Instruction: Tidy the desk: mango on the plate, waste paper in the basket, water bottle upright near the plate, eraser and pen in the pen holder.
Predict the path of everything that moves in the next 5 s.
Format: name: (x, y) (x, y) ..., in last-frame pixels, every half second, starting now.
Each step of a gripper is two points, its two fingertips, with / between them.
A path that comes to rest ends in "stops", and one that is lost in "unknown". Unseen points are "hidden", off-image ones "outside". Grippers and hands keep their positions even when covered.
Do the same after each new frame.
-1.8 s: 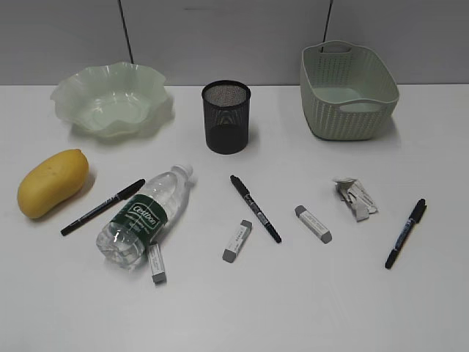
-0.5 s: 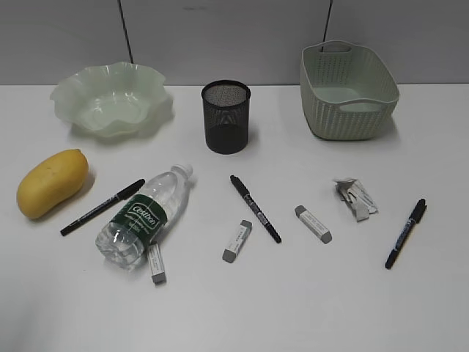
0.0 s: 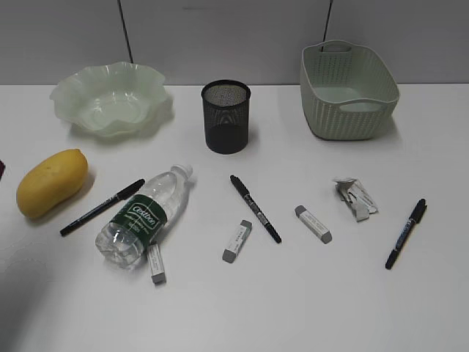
yellow mango: (53, 183) (53, 183) (52, 183) (48, 174) (43, 133) (70, 71) (111, 79) (123, 96) stops
robot's left gripper: outside outside/(40, 180) (22, 182)/(58, 195) (37, 189)/(66, 201) (19, 149)/(52, 160) (55, 60)/(87, 63) (102, 92)/(130, 94) (100, 90)/(132, 92) (78, 82)/(109, 83) (29, 88)/(66, 87) outside

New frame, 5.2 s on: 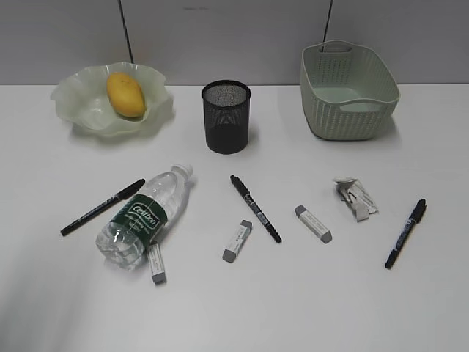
crumpled waste paper: (356, 198) (356, 198) (356, 198) (356, 198) (356, 198) (356, 198) (356, 198) (354, 197) (352, 181) (356, 92) (361, 58)
robot's right gripper: outside outside outside outside (430, 152)/(466, 144) (346, 181)/(387, 171) (331, 189)/(368, 179) (340, 200)/(365, 193) (352, 190)/(358, 189) (353, 83)/(360, 81) (361, 54)/(367, 52)

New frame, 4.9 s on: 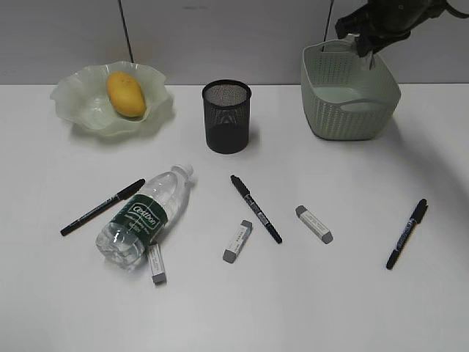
crumpled waste paper: (363, 51) (347, 100) stops
robot's left gripper: outside outside outside outside outside outside outside outside outside (37, 133)/(78, 141) (114, 147)/(150, 159)
robot's right gripper: (361, 51)/(368, 50) (336, 72)/(365, 66) (350, 59)/(385, 52) (384, 9)/(426, 4) outside outside stops

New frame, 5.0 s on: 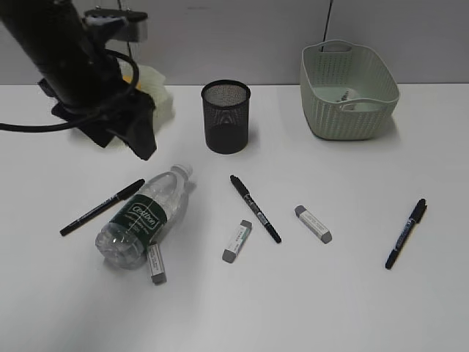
clear water bottle with green label: (144, 216) (144, 216) (144, 216) (144, 216) (144, 216) (144, 212) (146, 203) (149, 195) (155, 185) (135, 149) (57, 108)
robot's left gripper: (110, 143)/(147, 154) (146, 164)/(179, 174) (143, 181)/(175, 193) (144, 187)/(177, 198) (146, 194)/(178, 206) (149, 195)/(177, 205) (150, 181)/(178, 191) (149, 171)/(178, 181) (153, 162)/(183, 170) (134, 122)/(165, 132) (36, 72)/(73, 77)

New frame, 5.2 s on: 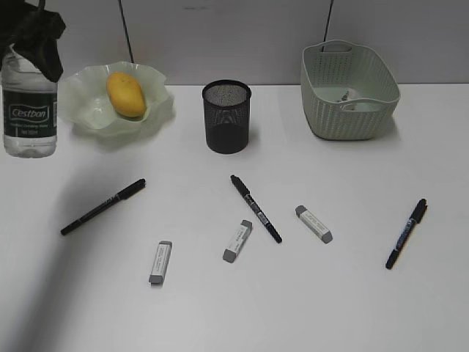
clear water bottle with green label: (29, 95) (48, 118) (50, 98) (54, 119) (56, 126) stops
robot's left gripper: (17, 71)/(54, 75) (30, 100)/(65, 102) (28, 85)/(61, 85) (36, 112)/(68, 112) (35, 117)/(72, 117) (20, 146)/(62, 147) outside outside outside stops

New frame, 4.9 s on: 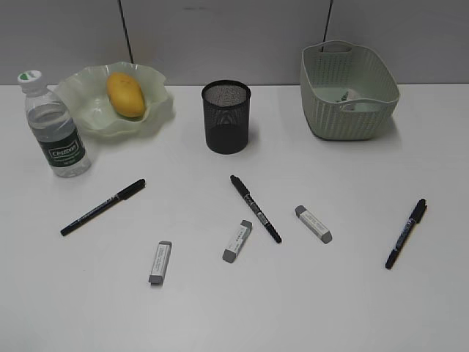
black marker pen: (406, 233) (406, 233) (406, 233) (406, 233) (406, 233) (408, 235) (410, 238) (411, 237) (397, 142) (321, 41) (262, 30)
robot's right gripper: outside outside (417, 193)/(463, 203) (413, 197)/(454, 209) (403, 205)/(436, 214) (404, 203)/(431, 211) (409, 213)/(427, 219) (412, 216)/(423, 219) (403, 123)/(414, 125) outside outside

